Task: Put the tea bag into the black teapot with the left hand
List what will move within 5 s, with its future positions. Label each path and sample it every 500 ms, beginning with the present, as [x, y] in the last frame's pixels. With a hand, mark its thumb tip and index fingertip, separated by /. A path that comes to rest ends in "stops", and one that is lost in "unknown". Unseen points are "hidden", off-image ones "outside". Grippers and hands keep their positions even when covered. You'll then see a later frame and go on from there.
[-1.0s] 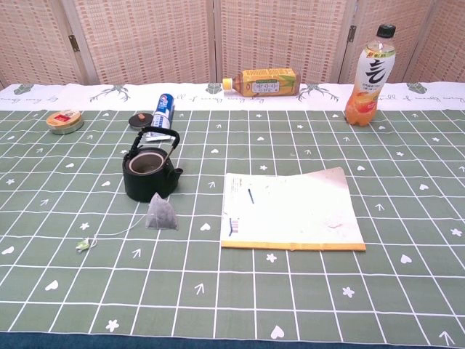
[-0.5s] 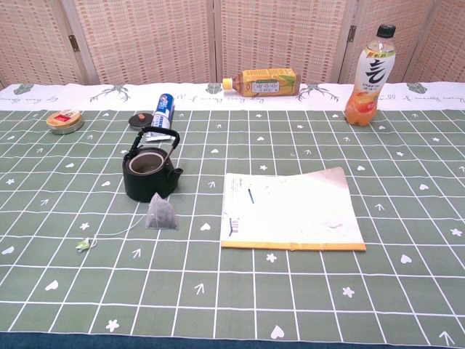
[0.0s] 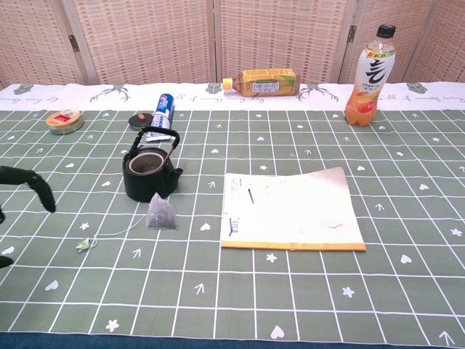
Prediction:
tea bag: [161, 214] [161, 214] [161, 214] [161, 214] [161, 214] [161, 214] [161, 214] [161, 214] [161, 214] [161, 213] [170, 182]
left robot hand: [12, 262]/[53, 210] [80, 262]/[105, 220] [79, 262]/[101, 228] [79, 258]/[94, 239] [81, 253]/[91, 244] [78, 248]/[84, 243] [75, 239]/[77, 235] [74, 216]/[77, 214] [78, 187]/[82, 184] [113, 150]/[117, 149] [145, 94]/[150, 93]

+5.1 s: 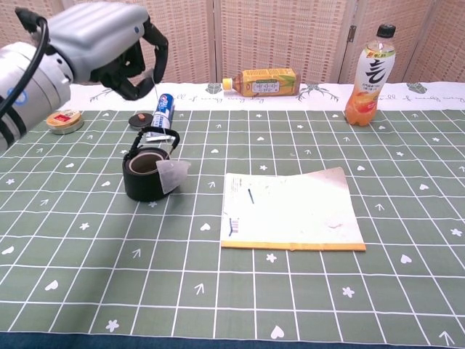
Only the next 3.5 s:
tea bag: [172, 174] [164, 147] [155, 147] [147, 167] [146, 172] stops
left robot hand: [151, 82]/[157, 81] [144, 60]/[150, 59] [126, 62]/[131, 62] [100, 99]/[104, 98] [83, 158]/[104, 122] [66, 181]/[90, 113] [41, 158]/[62, 83] outside

